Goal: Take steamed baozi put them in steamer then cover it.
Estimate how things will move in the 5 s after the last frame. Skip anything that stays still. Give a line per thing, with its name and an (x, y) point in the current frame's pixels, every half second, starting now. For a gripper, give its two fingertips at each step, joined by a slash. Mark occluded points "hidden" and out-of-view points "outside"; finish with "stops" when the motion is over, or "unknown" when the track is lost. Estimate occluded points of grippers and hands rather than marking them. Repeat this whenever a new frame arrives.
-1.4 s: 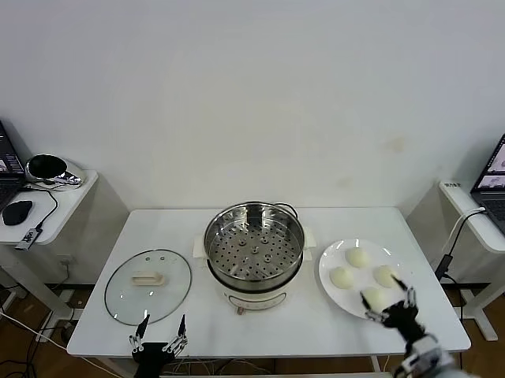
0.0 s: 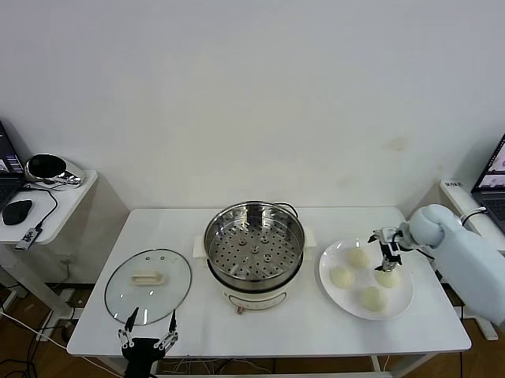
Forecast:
white baozi: (358, 258) (358, 258) (358, 258) (361, 250) (345, 201) (290, 195) (256, 215) (256, 222) stops
robot's left gripper: (138, 309)/(175, 311) (133, 307)/(170, 309) (132, 307)/(169, 310) (132, 306)/(169, 309) (132, 300)/(170, 304) (124, 298)/(162, 300) (120, 298)/(158, 299) (121, 297)/(159, 299) (119, 297)/(158, 298) (123, 292)/(162, 295) (127, 292)/(166, 296)
robot's right gripper: (368, 246)/(374, 271) (360, 248)/(366, 272) (360, 251)/(365, 268) (362, 232)/(367, 249) (332, 183)/(339, 202) (271, 194)/(285, 211) (249, 213)/(268, 224) (248, 221)/(268, 228) (248, 216)/(273, 228) (287, 201)/(307, 225) (349, 225)/(363, 254)

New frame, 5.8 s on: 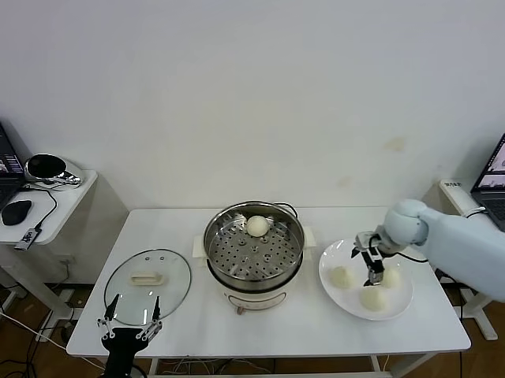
white baozi: (342, 277) (342, 277) (343, 273) (351, 251) (319, 221) (276, 219) (239, 234) (230, 243) stops
robot's left gripper: (119, 296)/(158, 298) (118, 295)/(157, 297) (118, 295)/(157, 297) (123, 291)/(161, 294) (125, 287)/(163, 290) (120, 288)/(159, 290) (119, 288)/(157, 290) (116, 289)/(155, 290) (119, 287)/(157, 289) (128, 287)/(166, 290) (126, 289)/(165, 292)
robot's right gripper: (352, 261)/(362, 288) (342, 267)/(351, 292) (343, 266)/(349, 285) (353, 240)/(359, 259) (320, 201)/(326, 222) (263, 208)/(265, 229) (240, 227)/(241, 248) (234, 229)/(234, 253) (260, 214)/(263, 242) (340, 228)/(352, 258) (374, 263)/(387, 293)

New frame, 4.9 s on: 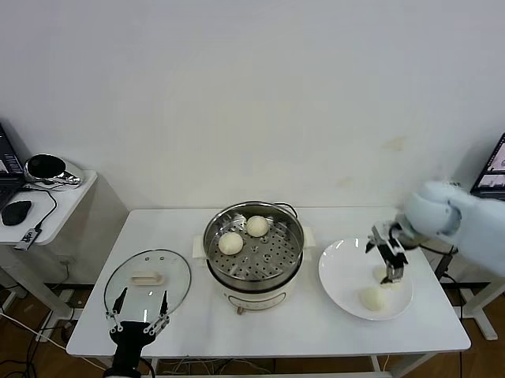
white baozi: (373, 298) (373, 298) (373, 298) (374, 296) (360, 249) (314, 221) (264, 230) (251, 254) (250, 266) stops
robot's left gripper: (128, 289)/(166, 292) (121, 291)/(160, 294) (118, 292)/(157, 295) (118, 292)/(158, 294) (118, 289)/(158, 292) (111, 288)/(151, 290) (105, 290)/(146, 290) (103, 291)/(144, 291) (103, 292)/(144, 292) (102, 289)/(143, 290) (107, 285)/(148, 287)
robot's right gripper: (372, 257)/(384, 287) (378, 280)/(389, 309) (374, 286)/(383, 314) (375, 286)/(382, 307) (366, 241)/(371, 262) (310, 194)/(319, 216) (254, 225)/(272, 241) (242, 253)/(263, 264) (242, 261)/(265, 270) (256, 233)/(284, 248) (327, 212)/(345, 239)

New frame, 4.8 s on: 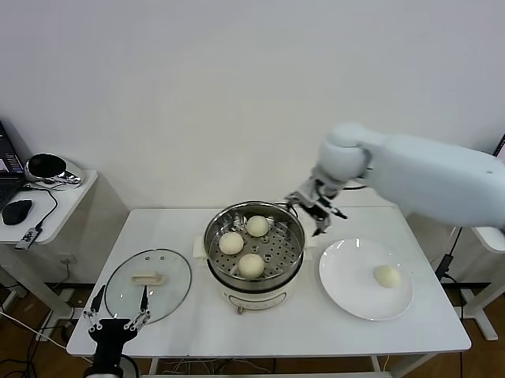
white baozi: (387, 276) (387, 276) (387, 276) (387, 275) (387, 272) (386, 263) (350, 228) (299, 220) (279, 230) (278, 241) (278, 243)
robot's right gripper: (294, 213)/(317, 237) (365, 227)/(378, 256) (392, 250)/(402, 277) (389, 262)/(396, 289) (388, 265)/(394, 288) (387, 258)/(392, 277) (359, 214)/(364, 235) (300, 208)/(302, 230) (279, 224)/(280, 246) (282, 234)/(282, 255) (284, 221)/(284, 249)

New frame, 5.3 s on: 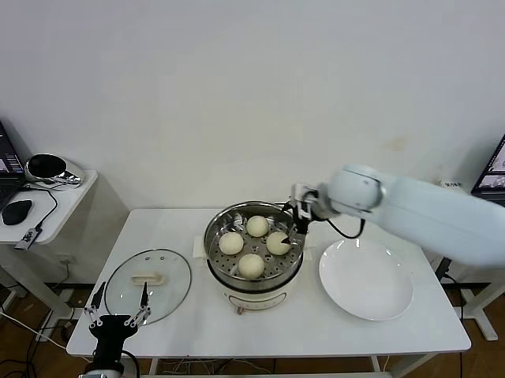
glass lid with cream handle: (148, 287) (148, 287) (148, 287) (148, 287) (148, 287) (148, 287) (147, 286) (144, 285) (145, 275) (148, 258) (161, 242)
robot's left gripper: (104, 283)/(145, 284) (112, 284)/(152, 285) (117, 275)/(154, 282) (139, 281)/(154, 299) (143, 268)/(146, 287) (145, 256)/(146, 275) (145, 252)/(148, 270) (146, 260)/(147, 266) (135, 255)/(136, 256) (116, 234)/(117, 236) (148, 213)/(149, 215)
robot's right gripper: (285, 213)/(284, 243) (287, 183)/(271, 214) (371, 199)/(338, 215) (471, 256)/(427, 256) (497, 281)/(450, 276) (502, 291)/(455, 283) (500, 295)/(454, 287) (498, 296)/(451, 288) (485, 294)/(440, 288) (468, 287)/(424, 283) (453, 283)/(411, 279)

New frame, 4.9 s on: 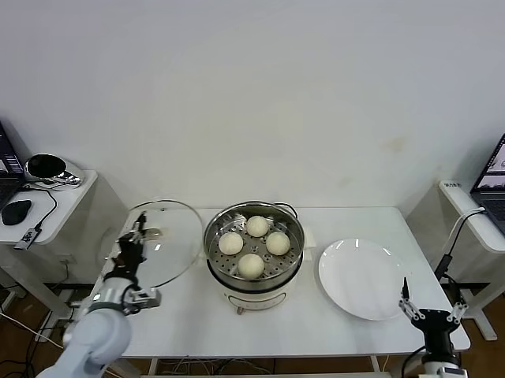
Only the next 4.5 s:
glass lid with cream handle: (151, 244) (201, 234) (235, 235) (249, 239) (254, 241) stops
robot's left gripper: (136, 216)/(137, 218) (193, 202)/(193, 204) (232, 204)/(232, 206) (248, 209)/(249, 211) (254, 212)/(254, 214) (255, 214)/(255, 216) (251, 212)/(254, 226) (213, 225)/(236, 248) (164, 278)/(200, 288) (149, 314)/(185, 316)
robot's right gripper: (455, 283)/(413, 280) (444, 281)/(403, 278) (433, 284)/(394, 283) (431, 286)/(392, 285) (428, 286)/(390, 285) (427, 286)/(389, 285) (427, 289)/(389, 287) (423, 291)/(385, 291) (401, 299)/(366, 303) (371, 309)/(338, 316)

